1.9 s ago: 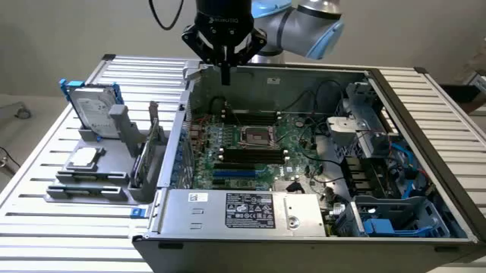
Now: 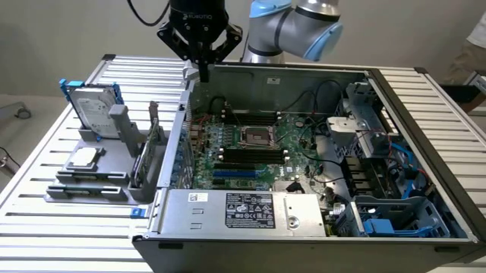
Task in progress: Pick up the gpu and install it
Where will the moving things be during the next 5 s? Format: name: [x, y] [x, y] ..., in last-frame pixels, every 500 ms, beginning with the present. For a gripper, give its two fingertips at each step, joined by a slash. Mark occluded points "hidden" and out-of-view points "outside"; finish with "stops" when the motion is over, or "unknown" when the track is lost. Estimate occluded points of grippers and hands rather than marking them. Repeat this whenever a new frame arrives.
gripper: [206, 79]/[205, 79] [194, 80]/[194, 80] [182, 81]/[182, 81] [171, 84]/[170, 84] [161, 88]/[161, 88] [155, 92]/[155, 92] [151, 97]/[151, 97] [148, 102]/[148, 102] [145, 106]/[144, 106] [141, 110]/[141, 110] [139, 114]/[138, 114]

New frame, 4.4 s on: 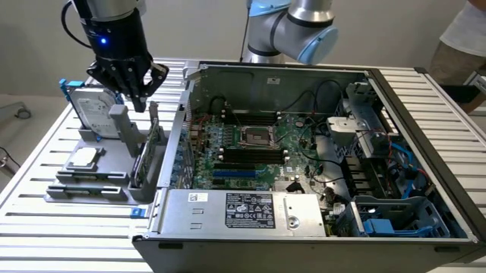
gripper: [142, 109]/[142, 109] [139, 113]/[139, 113] [139, 117]/[134, 116] [143, 120]/[129, 119] [143, 123]/[128, 122] [145, 127]/[126, 127] [145, 132]/[126, 132] [146, 136]/[127, 136] [148, 139]/[130, 139] [150, 142]/[131, 142] [151, 145]/[133, 145]

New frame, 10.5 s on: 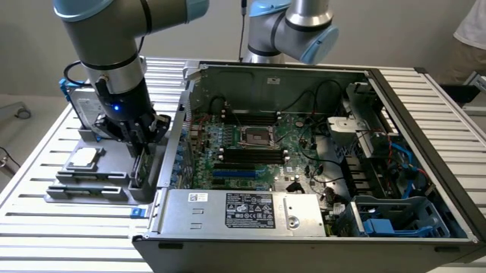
graphics card with metal bracket: [145, 153] [144, 152] [144, 150] [141, 143] [139, 135] [137, 127] [135, 118] [135, 110] [138, 100] [147, 94] [158, 89]
gripper: [149, 151]/[141, 151] [149, 151]/[141, 151] [148, 147]/[140, 147] [145, 139]/[137, 139] [143, 131]/[134, 130] [140, 121]/[131, 121] [137, 112]/[128, 111] [137, 102]/[127, 102] [140, 92]/[130, 91] [147, 80]/[137, 80] [159, 70]/[148, 69]

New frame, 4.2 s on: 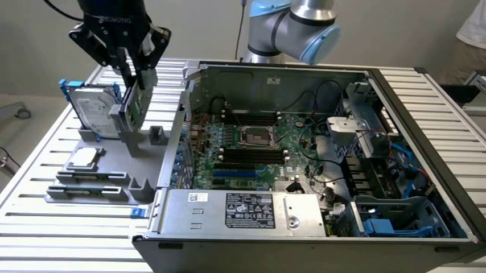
graphics card with metal bracket: [140, 96] [151, 92] [163, 87] [174, 83] [186, 78] [201, 81] [217, 85] [232, 90] [245, 94] [257, 98] [269, 103]
gripper: [142, 87]/[132, 87] [152, 76]/[141, 75] [164, 66]/[153, 65] [178, 62]/[167, 62] [193, 63]/[182, 62] [207, 65]/[197, 65] [222, 71]/[212, 71] [236, 77]/[226, 76] [250, 82]/[240, 81] [263, 86]/[253, 86] [275, 91]/[266, 90]

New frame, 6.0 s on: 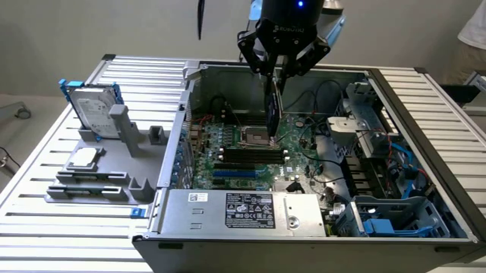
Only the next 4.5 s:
gripper: [276, 91]/[266, 90] [276, 91]/[266, 90] [277, 91]/[267, 91] [278, 92]/[269, 92] [278, 92]/[269, 93] [277, 94]/[269, 95] [277, 95]/[268, 97] [276, 97]/[268, 99] [275, 99]/[268, 102] [274, 100]/[267, 104]

